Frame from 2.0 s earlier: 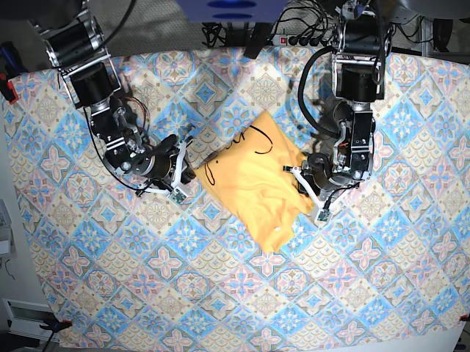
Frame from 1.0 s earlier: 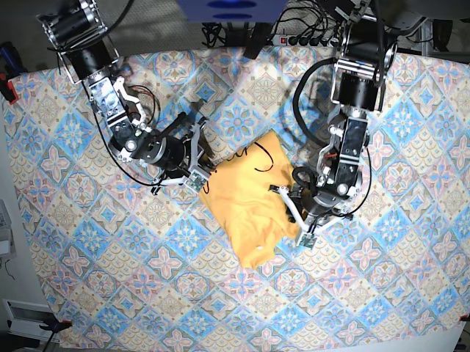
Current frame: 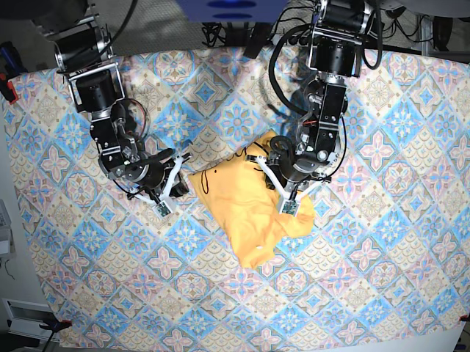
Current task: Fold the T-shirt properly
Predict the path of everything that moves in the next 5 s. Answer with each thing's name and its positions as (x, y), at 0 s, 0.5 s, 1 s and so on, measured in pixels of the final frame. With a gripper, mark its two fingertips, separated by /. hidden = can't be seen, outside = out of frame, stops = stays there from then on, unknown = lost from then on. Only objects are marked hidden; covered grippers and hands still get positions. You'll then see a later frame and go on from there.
yellow T-shirt: (252, 198) (264, 197) (265, 195) (266, 194) (266, 194) (265, 194) (257, 199) (214, 219) (163, 234) stops
robot's left gripper: (279, 179)/(271, 177) (300, 173)/(292, 171) (337, 173)/(330, 172) (333, 177)/(325, 176) (371, 152)/(363, 152) (377, 122)/(369, 124) (370, 121)/(363, 124) stops
robot's right gripper: (185, 180)/(181, 182) (212, 161)/(209, 163) (217, 151)/(215, 154) (213, 171)/(210, 174) (282, 173)/(280, 177) (304, 160)/(301, 163) (288, 162)/(285, 165) (233, 195)/(230, 196) (167, 212)/(164, 212) (156, 200)/(152, 201) (150, 164)/(147, 165)

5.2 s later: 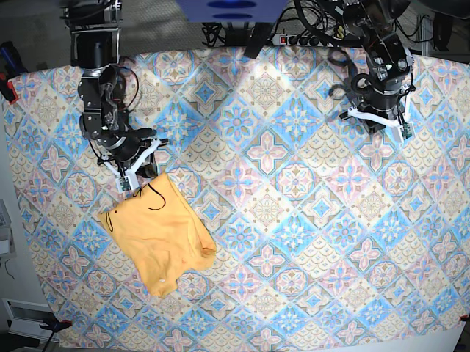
yellow T-shirt: (159, 235) (163, 241) (164, 244) (164, 243) (166, 252) stops
robot's left gripper: (370, 124)/(363, 126) (371, 122)/(364, 125) (376, 125)/(369, 127) (375, 129)/(368, 131) (375, 129)/(368, 131) (370, 119)/(362, 121) (363, 93)/(355, 95) (349, 54)/(342, 55) (341, 18)/(337, 18) (321, 10)/(321, 10) outside
robot's right gripper: (158, 165)/(154, 166) (208, 187)/(204, 189) (204, 172)/(200, 174) (177, 182)/(174, 183) (195, 201)/(191, 202) (189, 179)/(185, 181) (143, 131)/(139, 132) (115, 77)/(111, 78) (115, 30)/(114, 30) outside outside

